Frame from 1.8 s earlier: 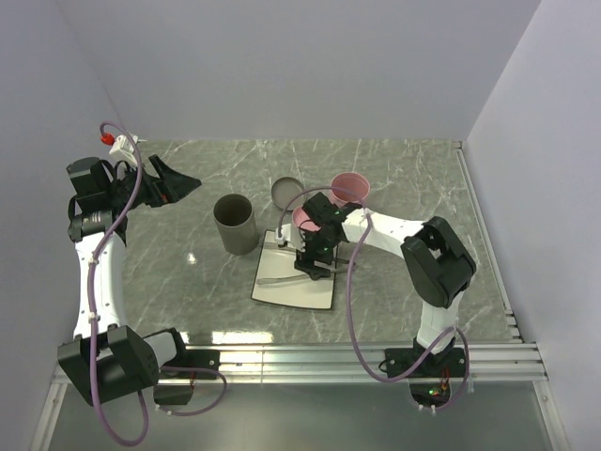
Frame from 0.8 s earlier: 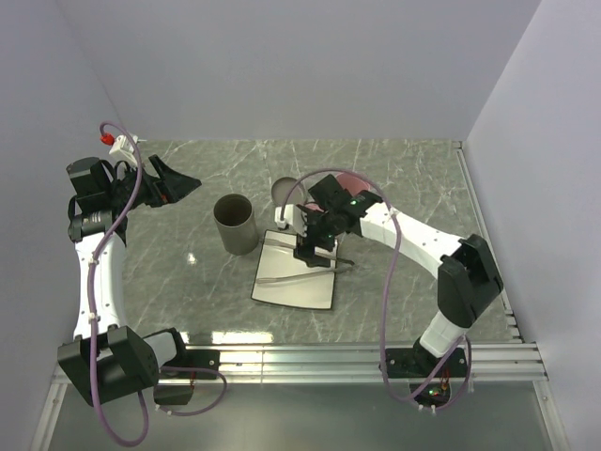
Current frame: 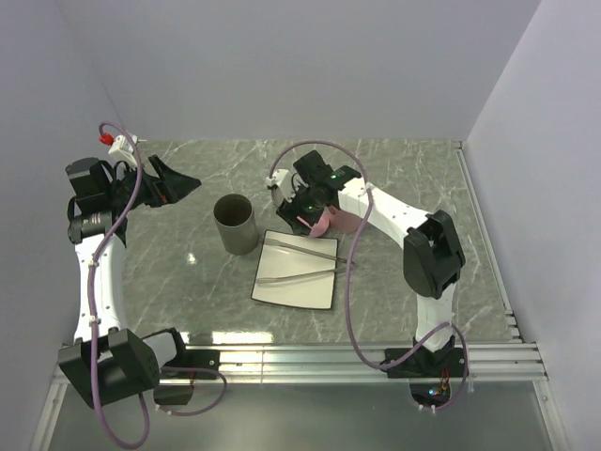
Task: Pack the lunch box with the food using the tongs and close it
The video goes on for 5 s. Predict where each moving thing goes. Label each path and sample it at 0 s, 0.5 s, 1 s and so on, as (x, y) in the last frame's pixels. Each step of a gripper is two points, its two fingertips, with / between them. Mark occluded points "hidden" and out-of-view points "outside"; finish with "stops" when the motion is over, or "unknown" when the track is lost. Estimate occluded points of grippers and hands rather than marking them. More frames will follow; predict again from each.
pink lid with brown handle: (314, 222) (313, 222) (312, 219) (301, 205) (297, 168) (301, 145) (308, 139) (308, 140) (312, 140) stops
robot's left gripper: (179, 184)/(199, 181) (178, 181)/(198, 179) (178, 181)/(198, 179) (177, 181)/(197, 179) (176, 167)/(199, 181) (221, 149)/(234, 165) (257, 127)/(270, 129) (289, 126)/(302, 128) (300, 130)/(306, 131) (306, 126)/(306, 126) (304, 125)/(304, 125)
robot's right gripper: (296, 234)/(304, 217) (296, 234)/(304, 223) (298, 233)/(301, 229) (290, 215)/(290, 215) (295, 154)/(295, 154) (308, 143)/(308, 143) (319, 131)/(319, 131) (317, 135)/(317, 135) (319, 132)/(319, 132) (322, 129)/(322, 129) (321, 131)/(312, 139)

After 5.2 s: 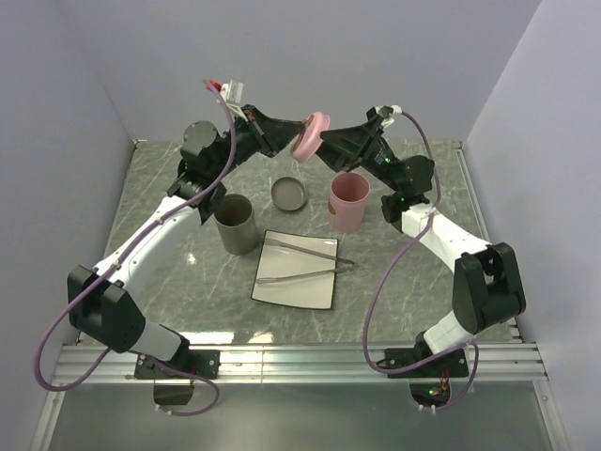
pink lid with brown handle: (311, 137) (315, 141) (337, 172) (347, 184) stops
robot's left gripper: (302, 124)/(302, 124) (310, 128)/(310, 128) (338, 160)/(338, 160) (349, 172)/(349, 172) (357, 175)/(357, 175) (357, 177)/(357, 177) (356, 179)/(356, 179) (355, 181)/(355, 181) (354, 179)/(355, 180) (348, 174)/(357, 183) (345, 166)/(356, 176)
robot's right gripper: (322, 132)/(311, 143) (367, 136)/(380, 141) (412, 170)/(439, 167) (423, 177)/(451, 174) (419, 181)/(445, 179) (418, 181)/(443, 180) (417, 181)/(441, 180) (417, 181)/(441, 180) (417, 182)/(441, 181) stops

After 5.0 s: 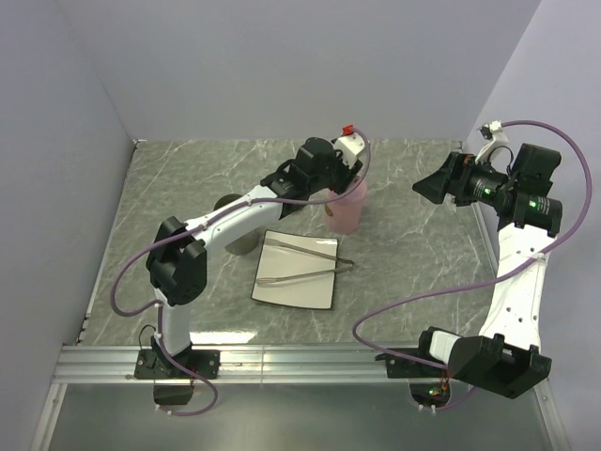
pink lid with brown handle: (347, 188) (347, 188) (347, 188) (347, 188) (347, 188) (347, 188) (347, 188) (351, 189) (375, 198) (410, 211) (419, 215)
pink cylindrical container: (345, 205) (345, 205) (345, 205) (345, 205) (345, 205) (345, 205) (345, 205) (349, 206) (372, 214) (405, 228) (413, 231)
robot's left gripper: (345, 166)/(356, 176) (334, 173)/(344, 181) (333, 182)/(340, 189) (333, 184)/(340, 191) (337, 167)/(347, 175) (307, 168)/(320, 183) (311, 188)/(316, 206) (321, 197)/(323, 213) (353, 206)/(353, 223) (394, 231)/(392, 248) (365, 207)/(367, 223)
robot's right gripper: (415, 185)/(438, 184) (415, 185)/(438, 185) (415, 185)/(438, 185) (414, 186)/(437, 186) (412, 190)/(434, 190) (411, 196)/(433, 194) (411, 197)/(433, 196) (411, 197)/(433, 196) (411, 200)/(434, 199) (414, 201)/(438, 199) (416, 198)/(441, 196)

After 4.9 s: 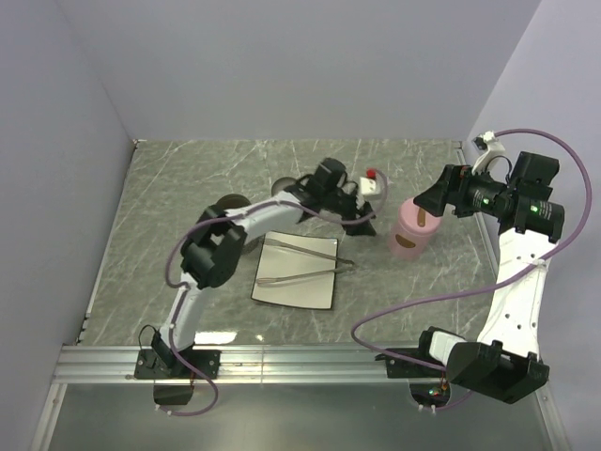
grey lid with brown handle: (288, 194) (288, 194) (288, 194) (288, 194) (288, 194) (288, 194) (290, 173) (283, 135) (271, 125) stops
robot's left gripper: (375, 218)/(376, 233) (312, 162)/(324, 175) (287, 179)/(301, 190) (266, 177)/(280, 185) (272, 183)/(279, 186) (275, 185)/(275, 185) (275, 169)/(275, 169) (271, 131)/(271, 131) (260, 112)/(260, 112) (259, 112)/(259, 112) (260, 119)/(260, 119)
robot's right gripper: (416, 199)/(441, 196) (422, 198)/(447, 199) (398, 202)/(423, 196) (384, 204)/(408, 197) (381, 202)/(405, 195) (378, 200)/(400, 193) (375, 193)/(397, 186) (363, 171)/(378, 167) (334, 125)/(332, 133) (297, 116)/(294, 121) (289, 117)/(286, 126)

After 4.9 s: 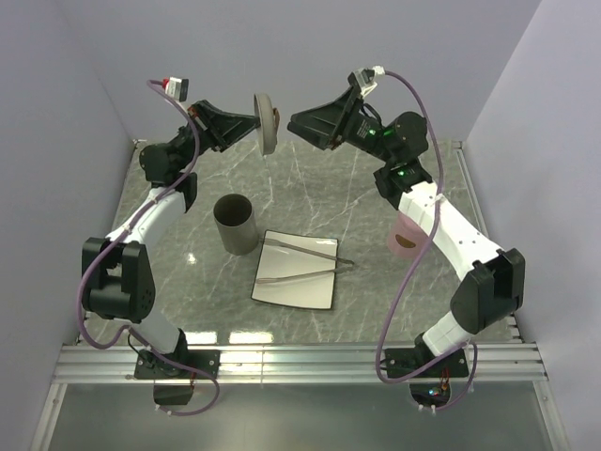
grey lid with brown handle: (266, 124) (271, 128) (269, 131) (260, 145) (246, 174) (232, 203) (232, 207) (232, 209) (232, 208) (233, 208) (236, 212)
robot's left gripper: (260, 118)/(260, 118) (267, 122)/(267, 122) (268, 122)/(268, 123) (192, 101)/(201, 98) (155, 132)/(177, 126) (159, 156)/(182, 150) (164, 167)/(186, 161) (184, 187)/(194, 180) (213, 197)/(218, 193) (220, 198)/(222, 196) (222, 209)/(222, 209)
robot's right gripper: (291, 116)/(287, 124) (280, 123)/(278, 130) (277, 129)/(277, 129) (265, 130)/(265, 130) (229, 175)/(229, 175) (230, 201)/(230, 201) (231, 206)/(231, 206) stops

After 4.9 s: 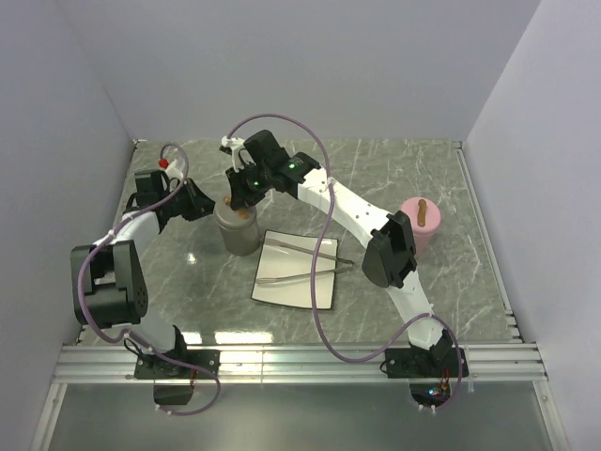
grey lid with brown handle: (236, 211) (239, 213) (239, 213) (239, 213) (240, 212) (251, 188) (256, 177) (257, 176) (275, 177) (318, 179) (363, 184)
grey cylindrical container: (239, 227) (242, 228) (242, 228) (242, 228) (243, 228) (253, 205) (258, 194) (259, 193) (276, 194) (317, 196) (360, 201)
robot's left gripper: (222, 208)/(222, 207) (221, 210)/(222, 210) (203, 202)/(209, 200) (205, 232)/(212, 232) (222, 242)/(230, 240) (241, 220)/(248, 217) (248, 209)/(254, 205) (218, 189)/(226, 178) (234, 199)/(241, 185) (278, 202)/(285, 191) (332, 208)/(341, 199)
robot's right gripper: (232, 206)/(234, 205) (231, 209)/(234, 206) (230, 204)/(238, 198) (238, 183)/(250, 174) (289, 156)/(305, 150) (304, 148)/(320, 144) (309, 147)/(325, 143) (324, 144)/(340, 140) (332, 150)/(349, 147) (343, 155)/(361, 151) (364, 159)/(386, 148)

